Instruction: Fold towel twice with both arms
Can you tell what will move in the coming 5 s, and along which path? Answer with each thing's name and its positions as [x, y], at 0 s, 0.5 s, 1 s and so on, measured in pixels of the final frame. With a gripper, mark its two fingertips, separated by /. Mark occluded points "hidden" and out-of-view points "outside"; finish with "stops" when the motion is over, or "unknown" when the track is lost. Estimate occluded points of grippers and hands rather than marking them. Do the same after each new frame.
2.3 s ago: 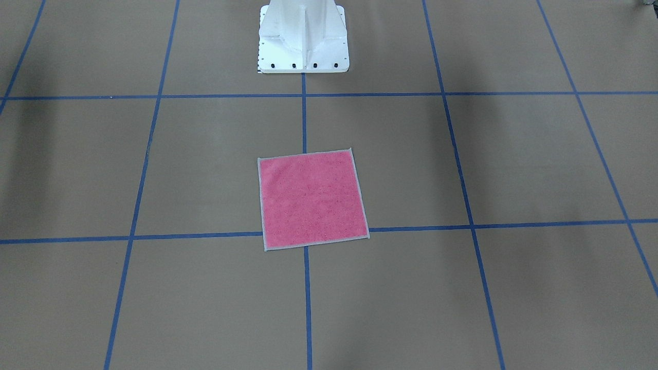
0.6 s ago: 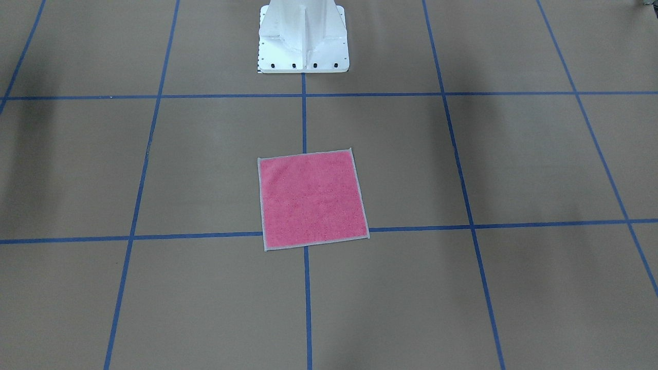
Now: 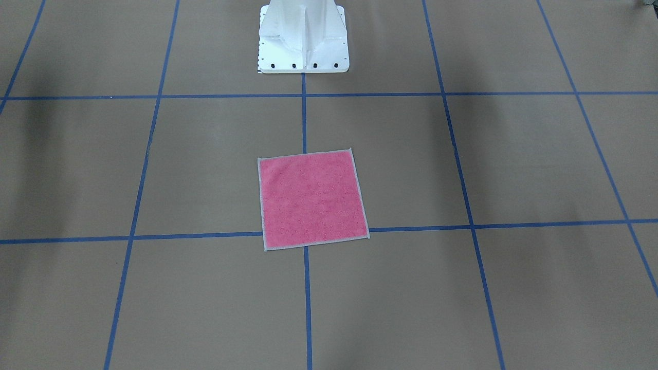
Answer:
robot's left gripper: outside outside/[657, 118] outside/[645, 126] stops
robot's right gripper: outside [72, 149]/[38, 148] [184, 155]/[153, 148] [257, 145]/[229, 136] [270, 151]/[246, 141] [271, 160]/[248, 149] [270, 161]/[249, 151] [268, 162]/[249, 153] [266, 162]/[252, 155] [263, 161]/[255, 158] [256, 156]/[256, 156]

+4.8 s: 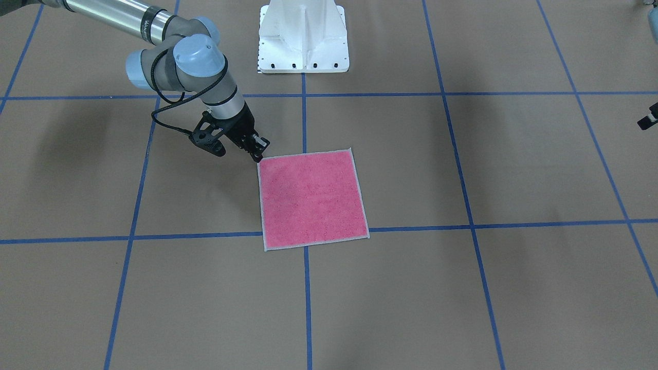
pink and grey towel: [313, 199] [306, 192] [299, 186] [293, 180] stops
robot's left gripper: outside/[640, 127] outside/[642, 133] [648, 141]/[622, 149] [557, 155]/[533, 167] [439, 144]/[414, 157] [376, 132]/[352, 142] [363, 125]/[337, 135] [358, 123]/[333, 133] [348, 131]/[330, 138] [340, 136]/[330, 140] [340, 137]/[332, 141]
robot's right gripper: [258, 159]/[258, 159] [250, 148]/[250, 148] [248, 136]/[248, 136] [249, 129]/[249, 129] stops

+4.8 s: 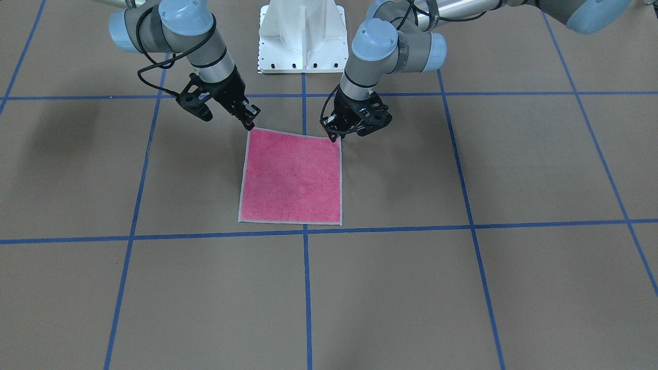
robot's left gripper: [340, 137]/[331, 141] [340, 138]/[333, 141] [341, 139]/[334, 142] [340, 140]/[336, 142] [337, 139]/[337, 139] [335, 123]/[335, 123] [335, 123]/[335, 123] [341, 149]/[341, 149] [340, 174]/[340, 174] [344, 187]/[344, 187] [346, 191]/[346, 192]
robot's right gripper: [250, 127]/[250, 127] [250, 127]/[250, 127] [250, 127]/[250, 127] [250, 127]/[250, 127] [250, 127]/[250, 127] [247, 124]/[247, 124] [245, 126]/[245, 126] [247, 152]/[247, 152] [250, 174]/[250, 174] [253, 189]/[253, 189] [251, 193]/[251, 193]

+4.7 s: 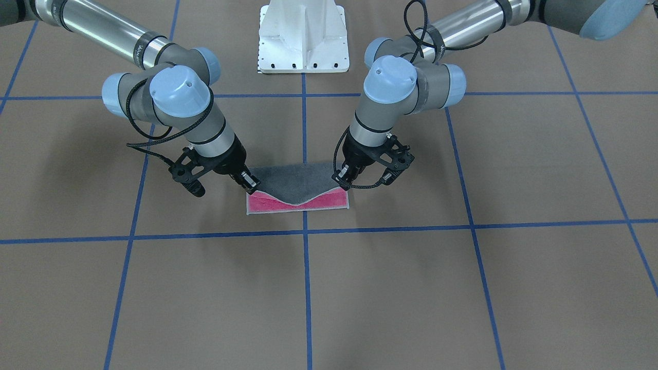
pink and grey towel: [297, 188] [297, 188] [297, 188] [297, 188] [297, 188] [298, 188] [299, 186] [301, 185] [305, 168] [308, 155] [310, 148]
robot's left gripper: [344, 188]/[344, 188] [348, 192]/[345, 195] [359, 187]/[338, 205] [362, 187]/[339, 207] [363, 186]/[339, 206] [363, 186]/[339, 206] [363, 186]/[339, 206] [362, 186]/[339, 205] [362, 185]/[338, 204] [362, 185]/[338, 204] [358, 176]/[335, 195]
robot's right gripper: [252, 191]/[252, 191] [252, 195]/[249, 193] [261, 206]/[238, 185] [256, 192]/[235, 171] [259, 179]/[244, 160] [256, 176]/[249, 167] [253, 171]/[253, 171] [264, 157]/[263, 157] [285, 126]/[284, 126] [297, 108]/[297, 107] [299, 116]/[289, 104]

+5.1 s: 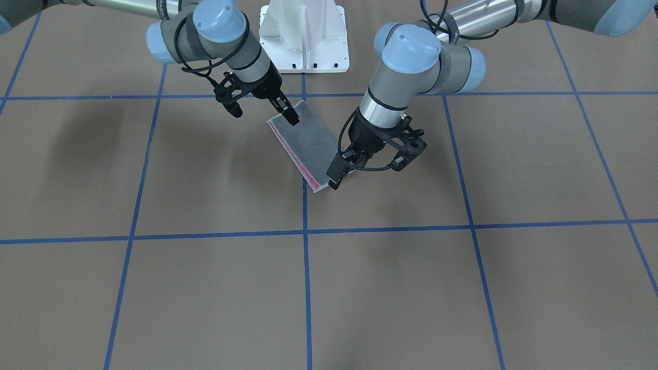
robot's left gripper: [357, 170]/[333, 188] [341, 125]/[319, 137] [325, 103]/[306, 112] [318, 99]/[301, 107] [313, 103]/[299, 110] [311, 106]/[300, 112] [310, 106]/[301, 111] [309, 106]/[301, 110] [304, 107]/[304, 107] [306, 106]/[306, 106] [324, 108]/[324, 108]
robot's right gripper: [295, 122]/[283, 107] [255, 167]/[236, 145] [238, 187]/[217, 164] [236, 188]/[216, 166] stops

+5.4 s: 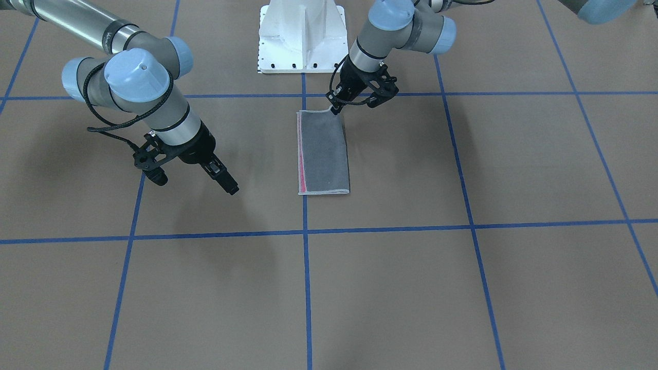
pink and grey towel: [323, 152] [322, 158] [321, 162] [320, 165] [320, 169] [315, 185] [311, 195] [308, 203] [306, 209] [302, 213] [299, 216]
robot's left gripper: [334, 113]/[333, 113] [341, 122]/[341, 122] [342, 121]/[342, 121] [344, 124]/[344, 124] [339, 134]/[338, 135] [325, 157]/[325, 157] [316, 177]/[316, 177] [308, 195]/[308, 196] [302, 206]/[302, 206] [292, 215]/[291, 215] [286, 219]/[285, 219]
robot's right gripper: [235, 192]/[215, 169] [236, 192]/[216, 169] [236, 192]/[216, 169] [237, 191]/[217, 169] [237, 192]/[217, 169] [236, 192]/[215, 170] [232, 194]/[212, 171] [198, 204]/[177, 180] [185, 207]/[164, 183] [178, 210]/[156, 186] [174, 211]/[152, 187]

